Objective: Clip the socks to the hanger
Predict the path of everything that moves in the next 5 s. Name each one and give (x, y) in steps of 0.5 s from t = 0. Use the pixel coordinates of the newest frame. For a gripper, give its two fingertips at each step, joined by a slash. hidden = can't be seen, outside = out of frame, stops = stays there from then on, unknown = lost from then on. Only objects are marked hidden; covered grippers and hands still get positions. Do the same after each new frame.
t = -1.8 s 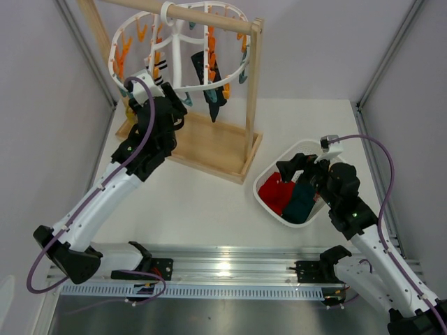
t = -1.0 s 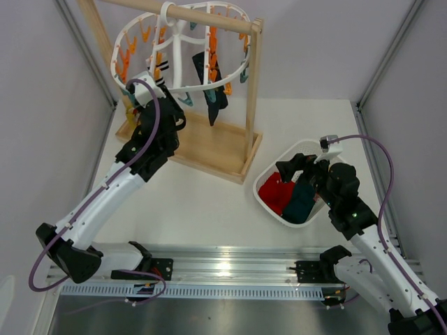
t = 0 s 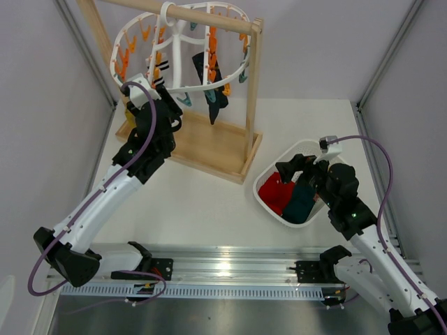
robot's right gripper: (277, 163)/(299, 160) (277, 163)/(299, 161) (277, 163)/(299, 160) (277, 163)/(299, 160) (276, 163)/(298, 160) (276, 164)/(298, 161) (276, 164)/(298, 161) (275, 164)/(297, 160) (265, 170)/(284, 161) (262, 172)/(280, 162) (262, 173)/(280, 163)

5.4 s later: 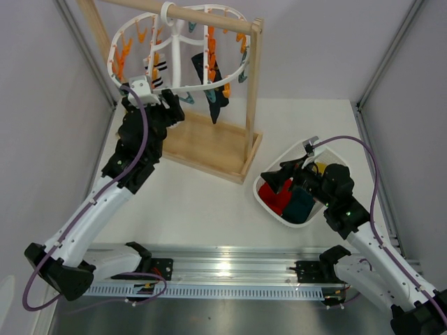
yellow sock: (322, 173) (322, 173) (322, 173) (322, 173) (322, 173) (322, 173) hidden (322, 173) (321, 172) (320, 162) (302, 161)
robot's left gripper: (152, 100)/(176, 96) (155, 100)/(177, 96) (156, 98)/(176, 94) (157, 97)/(175, 93) (162, 95)/(172, 93) (165, 96)/(172, 95) (164, 98)/(170, 96) (168, 99)/(174, 98) stops
robot's right gripper: (262, 173)/(280, 163) (262, 173)/(280, 163) (262, 173)/(280, 163) (262, 173)/(280, 163) (262, 173)/(280, 164) (264, 171)/(283, 162) (286, 159)/(308, 164) (314, 161)/(330, 170) (324, 168)/(336, 177) (326, 159)/(326, 159) (311, 138)/(311, 138)

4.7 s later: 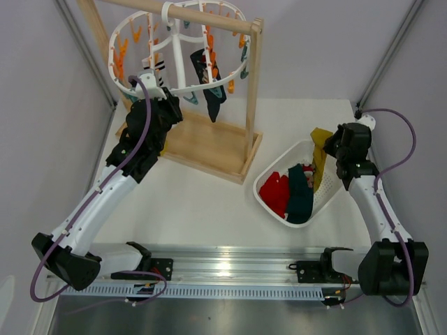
yellow sock: (320, 155) (289, 165) (277, 180) (278, 181) (273, 179) (242, 170) (206, 155) (199, 140) (193, 144) stops
robot's right gripper: (327, 140)/(327, 140) (291, 150)/(291, 150) (267, 178)/(278, 176) (267, 177)/(280, 175) (264, 176)/(264, 176) (224, 158)/(224, 158) (206, 136)/(206, 136) (194, 127)/(194, 127) (189, 129)/(189, 129) stops

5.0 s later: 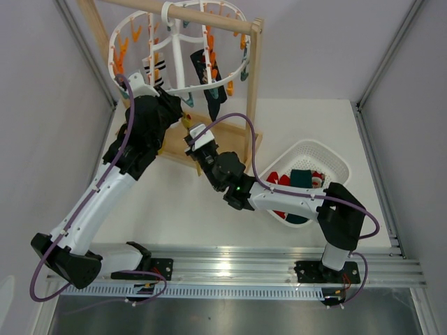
yellow sock: (192, 142) (191, 140) (191, 139) (183, 137) (183, 136) (181, 135) hidden (175, 134) (175, 134) hidden hidden
robot's left gripper: (173, 101)/(178, 99) (173, 101)/(177, 98) (172, 101)/(177, 99) (153, 117)/(172, 109) (146, 121)/(170, 113) (176, 116)/(200, 110) (184, 108)/(206, 102) (182, 104)/(203, 97) (180, 102)/(201, 96) (183, 96)/(193, 93) (181, 96)/(188, 94)
robot's right gripper: (189, 126)/(189, 126) (186, 123)/(186, 123) (184, 123)/(184, 123) (175, 132)/(183, 126) (181, 139)/(207, 122) (263, 135)/(291, 132) (286, 143)/(311, 143) stops

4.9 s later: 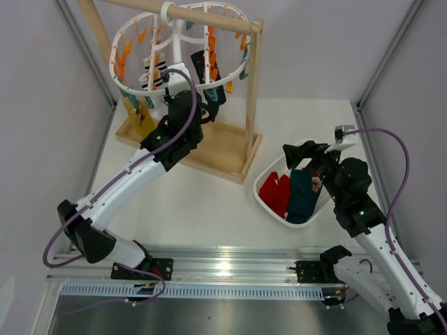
white round clip hanger: (180, 51) (179, 52) (177, 53) (174, 52) (174, 55) (177, 58) (183, 61) (191, 59) (197, 57) stops
wooden stand with tray base: (189, 112) (189, 112) (189, 112) (189, 112) (189, 112) (192, 113) (199, 117) (204, 115) (208, 114) stops
yellow sock: hidden hidden (173, 130) (172, 133) (167, 133) (161, 131) (166, 129) (175, 127) (182, 125) (184, 125) (182, 129)
robot's left gripper: (183, 96)/(190, 94) (173, 98)/(180, 96) (179, 103)/(185, 102) (184, 105)/(187, 104) (180, 105)/(183, 105) (169, 106)/(172, 106) (166, 112)/(170, 112) (158, 118)/(175, 119) (152, 117)/(173, 116) (166, 116)/(186, 112) (173, 108)/(192, 103)
robot's right gripper: (286, 145)/(309, 144) (289, 149)/(313, 153) (293, 165)/(312, 172) (301, 174)/(316, 182) (294, 169)/(307, 175) (247, 153)/(262, 144) (216, 148)/(231, 135) (223, 136)/(238, 124) (222, 136)/(237, 124) stops

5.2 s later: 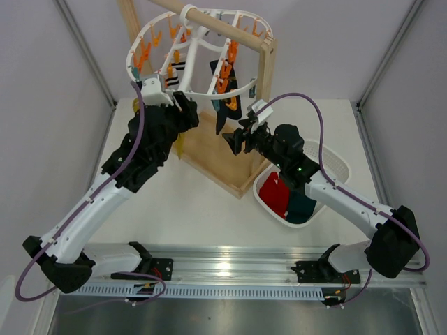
robot's left gripper: (175, 106)/(195, 103) (179, 102)/(200, 100) (182, 104)/(202, 102) (181, 102)/(201, 100) (185, 101)/(195, 99) stops
robot's right gripper: (224, 133)/(239, 121) (224, 133)/(239, 121) (224, 133)/(239, 121) (223, 133)/(239, 121) (224, 132)/(240, 120) (236, 132)/(254, 120) (305, 148)/(322, 153) (308, 172)/(315, 177) (304, 173)/(311, 179) (289, 166)/(294, 168) (295, 170)/(300, 173)

